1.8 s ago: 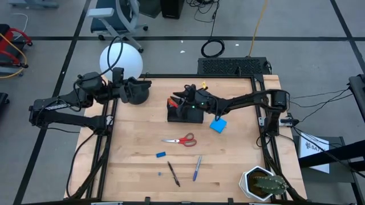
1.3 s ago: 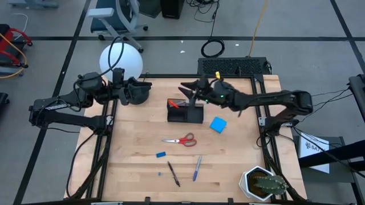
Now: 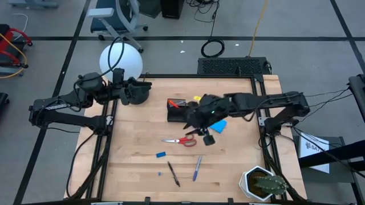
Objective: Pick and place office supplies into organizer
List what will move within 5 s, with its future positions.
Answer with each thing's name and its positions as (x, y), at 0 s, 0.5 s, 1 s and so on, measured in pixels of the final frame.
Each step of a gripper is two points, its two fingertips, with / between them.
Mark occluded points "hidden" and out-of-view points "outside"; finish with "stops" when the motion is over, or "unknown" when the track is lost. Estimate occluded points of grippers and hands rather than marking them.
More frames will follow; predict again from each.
robot's right gripper: (185, 135)/(183, 130) (192, 151)/(189, 148) (198, 149)/(195, 146) (200, 153)/(196, 149) (197, 160)/(194, 157) (198, 162)/(195, 160) (199, 164)/(195, 162) (199, 166)/(196, 164) (203, 167)/(199, 165) (203, 169)/(202, 168) (203, 170)/(202, 169)

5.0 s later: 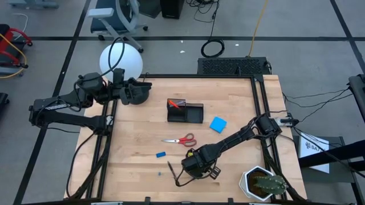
blue pen: hidden (194, 169) (180, 159) (171, 144) (161, 128) (157, 119) (160, 112) (159, 110) (159, 110) (159, 110) (156, 108)
robot's left gripper: (152, 84)/(151, 87) (152, 84)/(151, 87) (152, 84)/(151, 87) (152, 84)/(151, 87) (152, 84)/(151, 87) (152, 85)/(151, 87) (156, 91)/(155, 94) (167, 100)/(166, 104) (168, 101)/(168, 105) (168, 104)/(168, 104) (166, 102)/(166, 103)
robot's right gripper: (203, 170)/(202, 169) (198, 166)/(197, 165) (182, 160)/(182, 159) (163, 146)/(163, 145) (160, 130)/(160, 129) (157, 123)/(157, 122) (159, 112)/(160, 111) (159, 111)/(160, 110) (159, 112)/(160, 111) (159, 112)/(159, 111) (164, 107)/(166, 105)

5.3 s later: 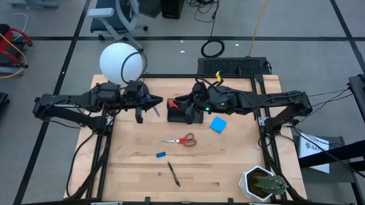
blue pen: (153, 105) (161, 100) (165, 99) (171, 97) hidden hidden hidden (177, 110) stops
robot's left gripper: (163, 99)/(163, 100) (171, 94)/(171, 95) (172, 93)/(173, 94) (179, 90)/(179, 91) (182, 92)/(182, 93) (185, 98)/(185, 99) (185, 97)/(186, 99) (183, 96)/(184, 99) (172, 105)/(172, 109) (165, 124)/(164, 129) (166, 137)/(164, 143)
robot's right gripper: (173, 101)/(175, 99) (174, 106)/(175, 103) (173, 109)/(175, 107) (173, 107)/(174, 105) (173, 103)/(175, 101) (173, 100)/(175, 98) (173, 99)/(175, 97) (173, 99)/(175, 97) (174, 99)/(175, 97) (174, 99)/(175, 97) (174, 103)/(175, 100)

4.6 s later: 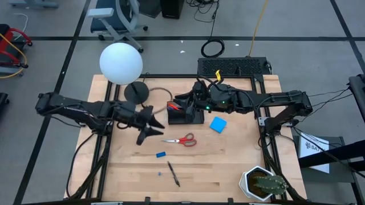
black pen: (174, 174) (174, 174) (174, 174) (174, 174) (174, 174) (174, 174) (174, 174) (174, 174) (174, 174) (177, 169) (180, 156)
robot's left gripper: (164, 128)/(163, 134) (167, 140)/(164, 146) (169, 152)/(165, 158) (169, 159)/(165, 163) (171, 161)/(166, 165) (173, 164)/(168, 167) (174, 167)/(169, 171) (173, 168)/(170, 171) (171, 169)/(170, 170) (175, 163)/(174, 164) (177, 155)/(176, 156)
robot's right gripper: (174, 99)/(175, 97) (175, 102)/(176, 100) (187, 95)/(189, 93) (188, 96)/(189, 94) (189, 97)/(190, 95) (189, 98)/(190, 96) (189, 103)/(190, 101) (189, 104)/(190, 102) (189, 104)/(190, 102) (188, 101)/(190, 99) (198, 81)/(200, 80)

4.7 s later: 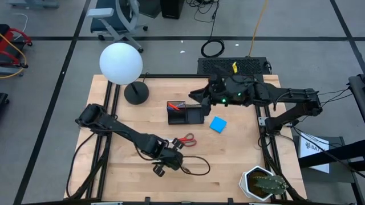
black pen: (179, 166) (180, 150) (181, 133) (183, 124) (185, 118) (184, 116) (184, 115) (184, 114) (183, 114) (183, 111) (183, 102)
robot's left gripper: (176, 160)/(176, 161) (177, 150)/(177, 151) (179, 133)/(179, 134) (182, 124)/(182, 125) (185, 119)/(185, 120) (187, 117)/(188, 118) (188, 115)/(189, 117) (188, 116)/(188, 118) (187, 117)/(187, 121) (172, 104)/(173, 107) (162, 93)/(163, 97)
robot's right gripper: (189, 95)/(190, 93) (206, 76)/(207, 74) (207, 78)/(208, 75) (205, 89)/(206, 84) (193, 107)/(192, 95) (187, 112)/(187, 100) (179, 116)/(179, 106) (178, 109)/(178, 109) (178, 110)/(178, 109) (179, 107)/(179, 107) (181, 93)/(181, 93)

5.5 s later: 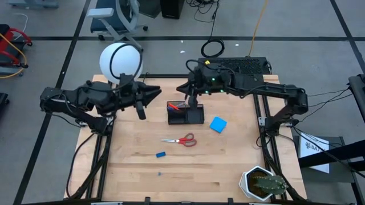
black pen: (183, 92) (177, 97) (173, 98) (176, 103) (179, 106) (182, 107) stops
robot's left gripper: (160, 87)/(161, 90) (160, 81)/(161, 83) (159, 74)/(160, 76) (156, 69)/(157, 71) stops
robot's right gripper: (177, 89)/(177, 89) (171, 95)/(171, 95) (166, 95)/(166, 95) (171, 97)/(171, 97) (173, 103)/(173, 102) (173, 104)/(174, 102) (175, 95)/(176, 92) (185, 93)/(185, 89) (190, 110)/(190, 106) (191, 114)/(191, 111) (191, 127)/(191, 123)

